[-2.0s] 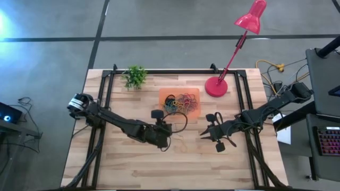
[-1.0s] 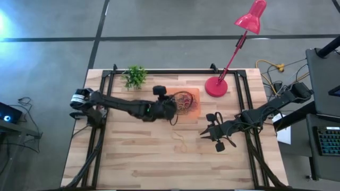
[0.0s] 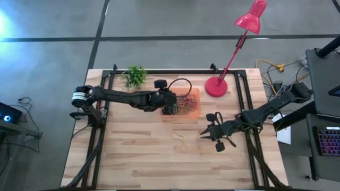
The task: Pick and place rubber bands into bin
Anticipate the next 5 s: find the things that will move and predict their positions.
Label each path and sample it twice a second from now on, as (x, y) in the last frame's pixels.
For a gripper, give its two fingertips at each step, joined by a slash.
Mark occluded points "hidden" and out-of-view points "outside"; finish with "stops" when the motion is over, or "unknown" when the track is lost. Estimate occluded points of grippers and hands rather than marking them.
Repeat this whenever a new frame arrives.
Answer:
robot's left gripper: (171, 91)/(172, 95) (170, 105)/(170, 111) (163, 123)/(163, 129) (156, 123)/(156, 129) (152, 123)/(152, 129) stops
robot's right gripper: (201, 137)/(200, 135) (198, 137)/(197, 135) (188, 145)/(187, 141) (177, 146)/(175, 139) (175, 142)/(174, 134) (175, 141)/(174, 133) (183, 142)/(182, 135) (187, 151)/(185, 143) (186, 152)/(185, 144) (187, 149)/(186, 144) (186, 146)/(186, 146)

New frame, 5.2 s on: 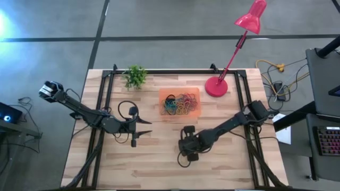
robot's right gripper: (185, 143)/(185, 143) (187, 144)/(187, 143) (186, 146)/(186, 139) (185, 148)/(184, 141) (187, 152)/(187, 145) (191, 157)/(191, 149) (194, 157)/(194, 149) (196, 156)/(195, 148) (195, 154)/(195, 150) (196, 152)/(196, 152) (195, 145)/(195, 145)

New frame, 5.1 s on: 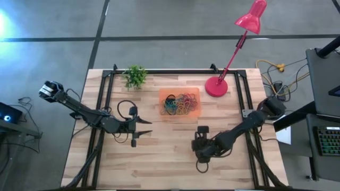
robot's left gripper: (152, 124)/(152, 130) (152, 124)/(152, 130) (152, 124)/(152, 130) (152, 124)/(152, 130) (152, 124)/(152, 130) (152, 123)/(152, 129) (152, 126)/(152, 132) (153, 108)/(154, 114) (156, 101)/(157, 107) (140, 100)/(142, 105) (135, 96)/(137, 101)
robot's right gripper: (195, 143)/(195, 143) (192, 135)/(192, 135) (187, 120)/(187, 120) (187, 97)/(187, 97) (188, 91)/(188, 91) (185, 93)/(185, 92) (181, 94)/(181, 89) (176, 101)/(176, 96) (198, 100)/(198, 96) (213, 104)/(213, 100) (213, 108)/(212, 105)

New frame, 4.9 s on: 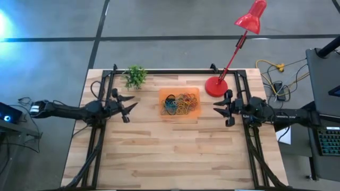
robot's left gripper: (136, 97)/(138, 103) (132, 94)/(135, 99) (130, 96)/(132, 101) (134, 105)/(135, 111) (134, 106)/(135, 112) (135, 112)/(134, 117) (135, 113)/(134, 119) (136, 113)/(135, 119) (136, 107)/(137, 112) (137, 114)/(137, 119) (136, 115)/(135, 120)
robot's right gripper: (213, 107)/(213, 104) (212, 110)/(212, 107) (212, 115)/(212, 112) (211, 118)/(211, 114) (215, 113)/(215, 111) (216, 115)/(216, 112) (215, 116)/(215, 114) stops

